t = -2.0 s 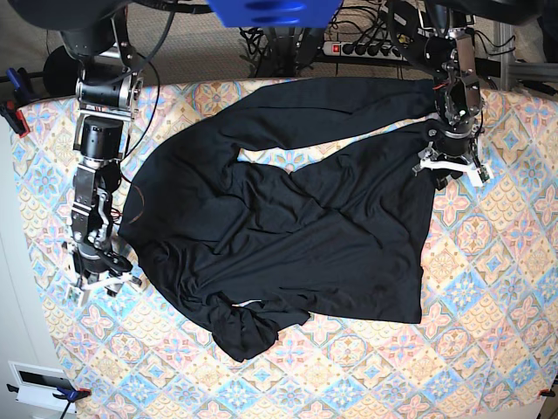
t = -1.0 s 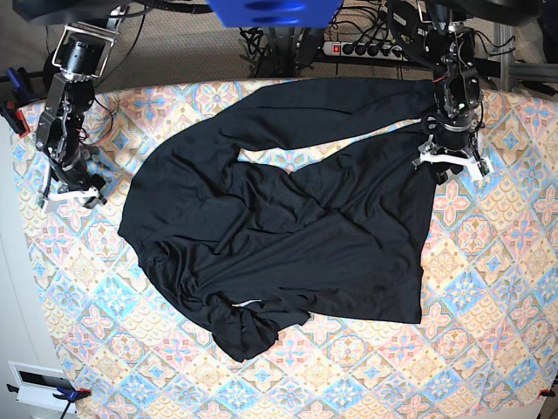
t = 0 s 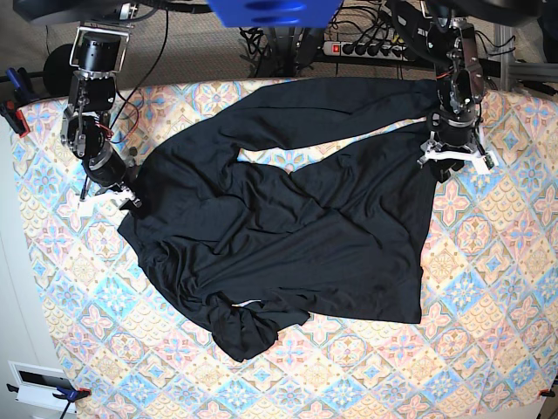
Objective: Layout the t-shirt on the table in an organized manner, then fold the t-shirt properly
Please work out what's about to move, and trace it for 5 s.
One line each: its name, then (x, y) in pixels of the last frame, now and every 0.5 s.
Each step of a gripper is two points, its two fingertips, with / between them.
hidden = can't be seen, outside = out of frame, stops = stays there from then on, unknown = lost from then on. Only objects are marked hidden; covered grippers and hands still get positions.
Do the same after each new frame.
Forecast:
robot's left gripper: (451, 157)/(438, 167) (441, 147)/(429, 163) (429, 141)/(414, 155) (414, 164)/(400, 178) (406, 163)/(389, 175) (364, 147)/(349, 156) (351, 132)/(350, 133) (418, 146)/(417, 147) (452, 161)/(451, 162) (454, 167)/(452, 170) (457, 164)/(445, 182)

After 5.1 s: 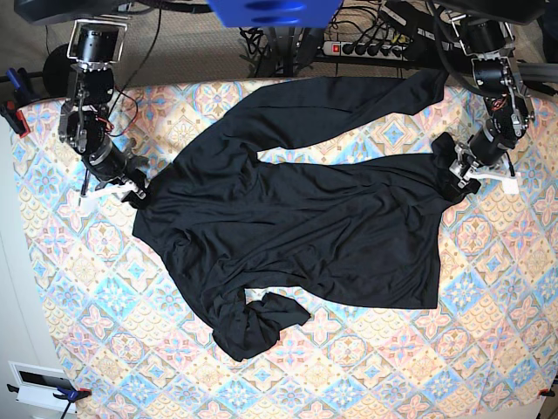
robot's left gripper: (457, 164)/(445, 183) (492, 155)/(477, 176) (491, 167)/(477, 187) (453, 246)/(448, 252) (409, 266)/(409, 266) (441, 272)/(441, 272) (457, 283)/(456, 283) (384, 253)/(384, 253) (402, 239)/(402, 239) (404, 213)/(404, 214) (440, 234)/(440, 235)
robot's right gripper: (150, 202)/(142, 195) (143, 214)/(134, 207) (142, 217)/(133, 210) (162, 254)/(151, 249) (194, 262)/(182, 259) (194, 263)/(182, 259) (198, 271)/(186, 268) (201, 256)/(189, 254) stops

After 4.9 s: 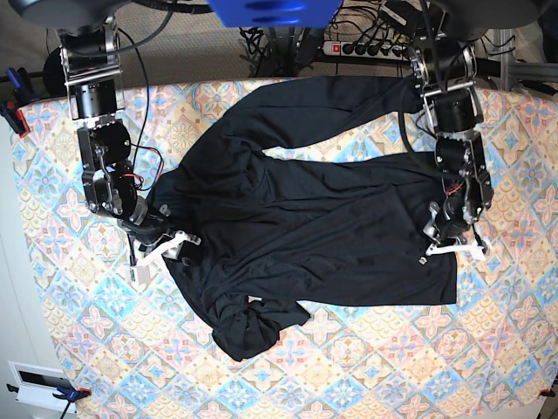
robot's left gripper: (432, 229)/(432, 229) (454, 252)/(454, 253) (446, 268)/(446, 268) (452, 254)/(439, 275) (471, 191)/(459, 211) (469, 205)/(456, 225) (432, 214)/(419, 233) (424, 219)/(420, 226) (436, 256)/(435, 257) (470, 249)/(470, 249) (479, 246)/(467, 261)
robot's right gripper: (202, 256)/(190, 253) (206, 219)/(194, 216) (216, 240)/(204, 239) (218, 240)/(205, 240) (217, 240)/(205, 239) (221, 238)/(209, 238) stops

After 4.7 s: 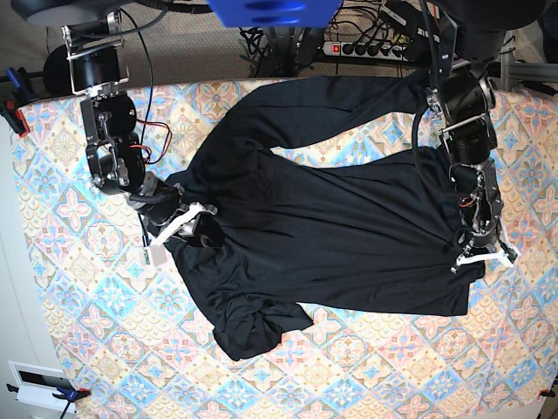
robot's left gripper: (478, 250)/(477, 250) (478, 245)/(461, 267) (504, 241)/(490, 266) (481, 218)/(451, 226) (464, 142)/(434, 135) (461, 77)/(433, 75) (485, 39)/(461, 47) (467, 52)/(443, 56) (456, 63)/(433, 64) (443, 65)/(422, 68) (434, 78)/(433, 78)
robot's right gripper: (222, 236)/(209, 236) (222, 237)/(209, 237) (222, 237)/(209, 237) (171, 229)/(160, 226) (117, 183)/(108, 176) (121, 171)/(112, 164) (121, 169)/(112, 162) stops

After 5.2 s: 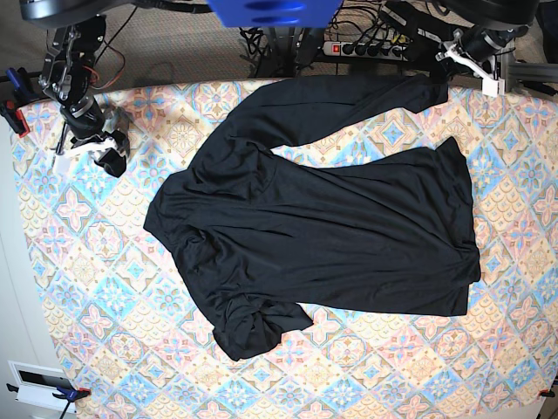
robot's right gripper: (125, 169)/(116, 163) (164, 145)/(156, 138) (195, 102)/(187, 96) (239, 73)/(229, 69) (244, 104)/(234, 102) (239, 99)/(229, 96) (249, 97)/(240, 93) (247, 90)/(247, 90) (251, 92)/(246, 90) (256, 101)/(247, 97) (248, 116)/(246, 115)

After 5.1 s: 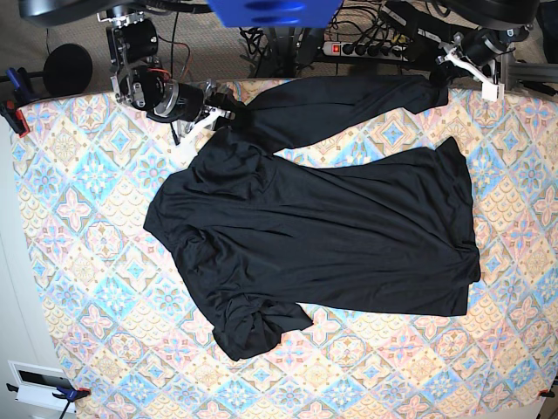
black long-sleeved t-shirt: (317, 217) (317, 221) (317, 231) (318, 239) stops
robot's left gripper: (434, 81)/(433, 81) (443, 115)/(442, 115) (495, 147)/(494, 147) (507, 173)/(506, 173) (505, 187)/(504, 187) (487, 179)/(486, 179) (495, 205)/(494, 205) (477, 191)/(463, 193) (480, 191)/(460, 193) (480, 187)/(459, 190) (478, 178)/(458, 180)
robot's right gripper: (247, 115)/(247, 115) (251, 131)/(251, 131) (252, 147)/(251, 147) (248, 198)/(248, 198) (251, 214)/(250, 214) (236, 213)/(235, 213) (237, 212)/(236, 212) (232, 214)/(221, 213) (198, 243)/(180, 240) (142, 196)/(136, 183) (171, 207)/(164, 195)

